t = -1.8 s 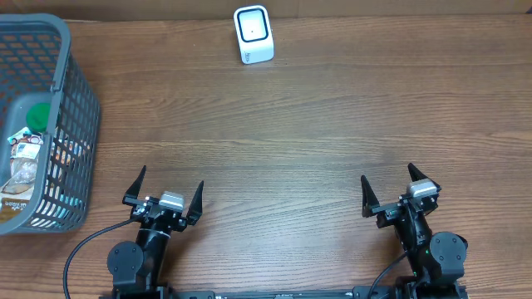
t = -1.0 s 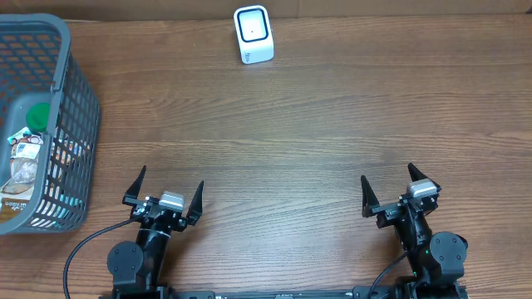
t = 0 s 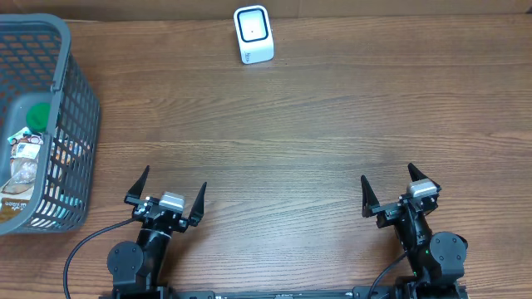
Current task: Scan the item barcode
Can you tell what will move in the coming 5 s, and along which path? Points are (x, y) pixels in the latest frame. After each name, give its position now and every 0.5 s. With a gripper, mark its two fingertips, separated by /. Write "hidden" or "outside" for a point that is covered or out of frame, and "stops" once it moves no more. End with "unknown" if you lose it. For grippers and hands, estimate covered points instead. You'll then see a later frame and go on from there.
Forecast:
teal tissue pack: (19, 144) (19, 144) (19, 144) hidden (19, 144) (19, 144) (19, 142) (18, 140) (17, 138) (17, 135) (17, 133)
robot's left gripper: (155, 168)/(199, 182) (138, 157)/(189, 170) (102, 89)/(162, 96) (72, 73)/(125, 61) outside outside outside/(21, 150) outside/(37, 158) (11, 188)/(48, 167) (27, 177)/(32, 175) (19, 172)/(19, 171)

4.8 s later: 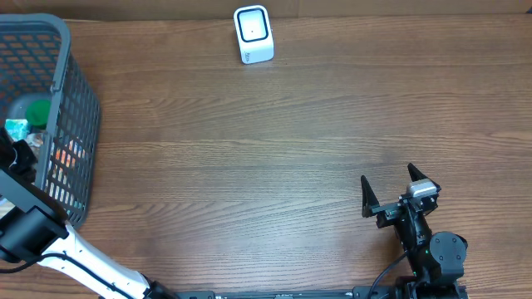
orange packet: (69, 154) (70, 150) (71, 148) (71, 148) (71, 148) (71, 147) (72, 143) stops
robot's left gripper: (28, 179)/(32, 177) outside outside/(23, 142) (5, 174)/(40, 148) (25, 166)/(46, 150) (34, 163)/(45, 154) (6, 140)/(9, 137) (7, 159)/(27, 141) (23, 173)/(43, 155) (38, 163)/(42, 161) (45, 166)/(47, 164)

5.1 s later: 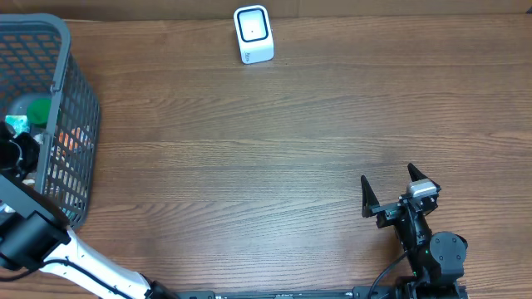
beige and brown snack pouch: (17, 173) (5, 135) (68, 83) (171, 95) (266, 125) (275, 136) (283, 147) stops
jar with green lid: (41, 114) (40, 100) hidden hidden (40, 100) hidden hidden (40, 100) (40, 100) hidden hidden
robot's left gripper: (42, 164)/(45, 162) outside (27, 55)/(29, 54) (214, 71)/(216, 71) (280, 115)/(281, 114) (263, 129)/(297, 124) (148, 32)/(196, 27) outside/(7, 35) outside/(35, 64) (14, 93)/(54, 79) (27, 104)/(63, 91)

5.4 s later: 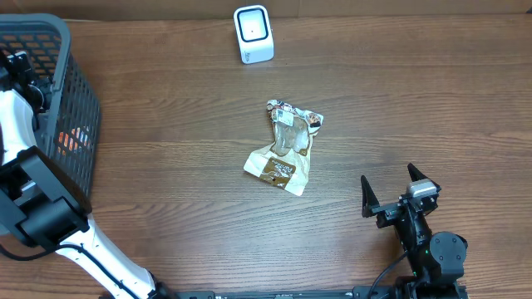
jar with green lid: hidden hidden (42, 94) (39, 88) hidden hidden (130, 59) (184, 92) (238, 124) (237, 128) (236, 133)
robot's left gripper: (29, 105)/(67, 91) (39, 111)/(73, 98) (46, 107)/(66, 100) (40, 105)/(61, 97) outside/(22, 67) outside/(23, 46) (178, 79)/(202, 78) (232, 115)/(253, 119) (232, 121)/(251, 125) (227, 130)/(249, 134) (217, 125)/(248, 130)

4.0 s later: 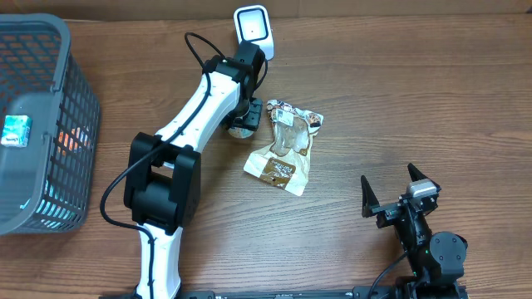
jar with green lid: (238, 124) (237, 128) (236, 133) stops
orange packet: (72, 139) (72, 139) (72, 139) (72, 139) (72, 139) (72, 139) (72, 139) (72, 139) (73, 139) (74, 140) (57, 127)
robot's left gripper: (232, 121)/(251, 125) (227, 130)/(249, 134) (217, 125)/(248, 130) (67, 58)/(121, 39) outside (5, 144)/(28, 122) (49, 140)/(62, 129) (55, 134)/(70, 124) (60, 143)/(75, 134) (70, 138)/(71, 138) (38, 122)/(38, 122)

